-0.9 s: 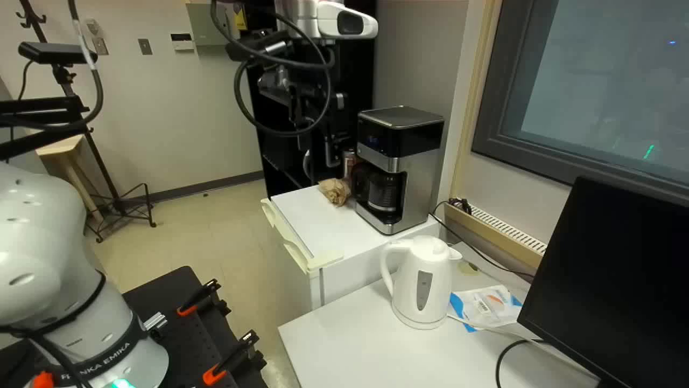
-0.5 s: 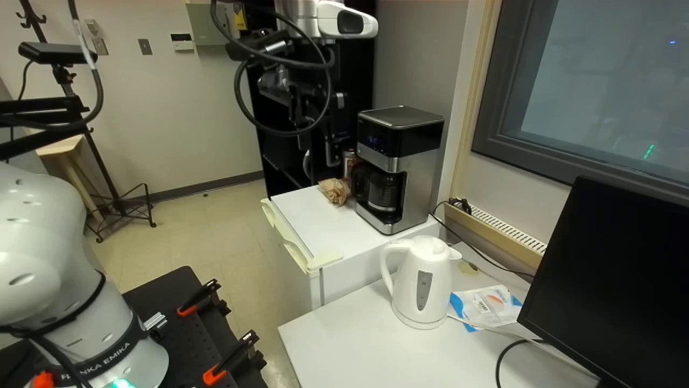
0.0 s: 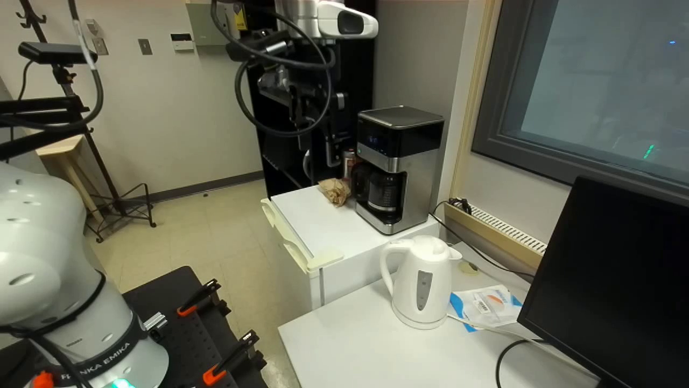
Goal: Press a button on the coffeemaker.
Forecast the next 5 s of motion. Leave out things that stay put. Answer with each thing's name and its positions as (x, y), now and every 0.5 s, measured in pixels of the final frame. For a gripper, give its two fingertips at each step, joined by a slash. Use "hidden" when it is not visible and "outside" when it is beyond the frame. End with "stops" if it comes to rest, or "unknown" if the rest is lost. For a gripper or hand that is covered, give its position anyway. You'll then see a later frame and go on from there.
gripper: (336, 165)/(310, 152) (353, 173)/(322, 164) (363, 180)/(328, 177) (366, 183)/(330, 185) (366, 188)/(338, 195) (363, 195)/(356, 198) (374, 185)/(374, 185) (374, 177)/(373, 178) (371, 172)/(370, 172) (373, 166)/(373, 167) (376, 163)/(376, 163)

